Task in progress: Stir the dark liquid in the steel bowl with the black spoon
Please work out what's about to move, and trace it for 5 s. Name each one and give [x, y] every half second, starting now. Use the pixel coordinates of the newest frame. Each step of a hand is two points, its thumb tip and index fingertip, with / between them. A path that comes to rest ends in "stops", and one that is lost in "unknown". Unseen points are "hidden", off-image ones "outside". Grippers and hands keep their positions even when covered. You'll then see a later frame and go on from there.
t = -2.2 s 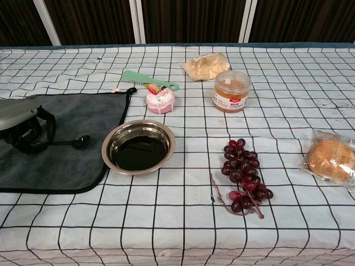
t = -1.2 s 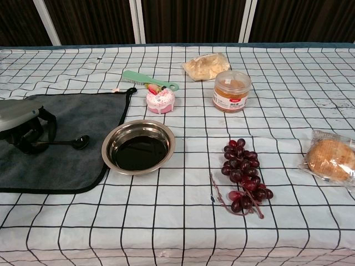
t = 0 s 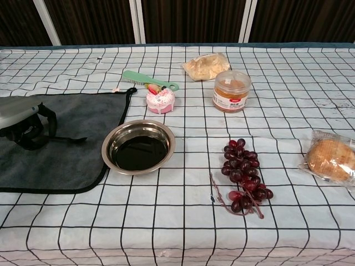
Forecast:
black spoon: [60, 139] [58, 127] [82, 87] [130, 75] [150, 97] [142, 114] [133, 124] [140, 128] [150, 131] [160, 134] [146, 133]
silver robot hand: [46, 140]/[52, 136] [44, 127]/[50, 124] [65, 83]/[72, 79] [113, 59]/[121, 56] [139, 73]/[148, 70] [136, 94]/[145, 90] [128, 109]/[136, 105] [136, 113]/[144, 110] [146, 116]/[154, 112] [157, 119]/[166, 115] [142, 119]/[151, 115]

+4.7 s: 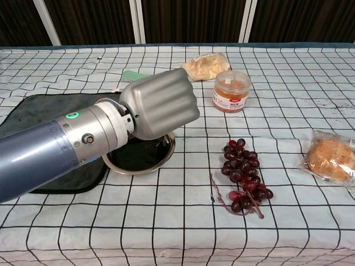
black spoon: [165, 134] [133, 133] [124, 123] [154, 123] [148, 137] [134, 141] [137, 135] [157, 138] [143, 146] [130, 138] [147, 136]
silver robot hand: [161, 121]/[170, 116] [130, 118]/[139, 114] [119, 106]/[128, 102] [151, 107]/[159, 103] [146, 121]/[155, 117] [131, 126]/[140, 121] [134, 121]/[144, 117] [155, 123]/[164, 118] [139, 131]/[148, 126] [126, 123]/[135, 119] [144, 121]/[152, 117]

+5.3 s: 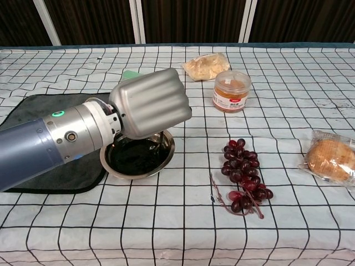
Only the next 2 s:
black spoon: [161, 137] [149, 135] [142, 135] [139, 137] [139, 137]
silver robot hand: [158, 121]/[167, 117] [144, 119]/[153, 115] [129, 118]/[146, 106] [105, 103]/[149, 71] outside

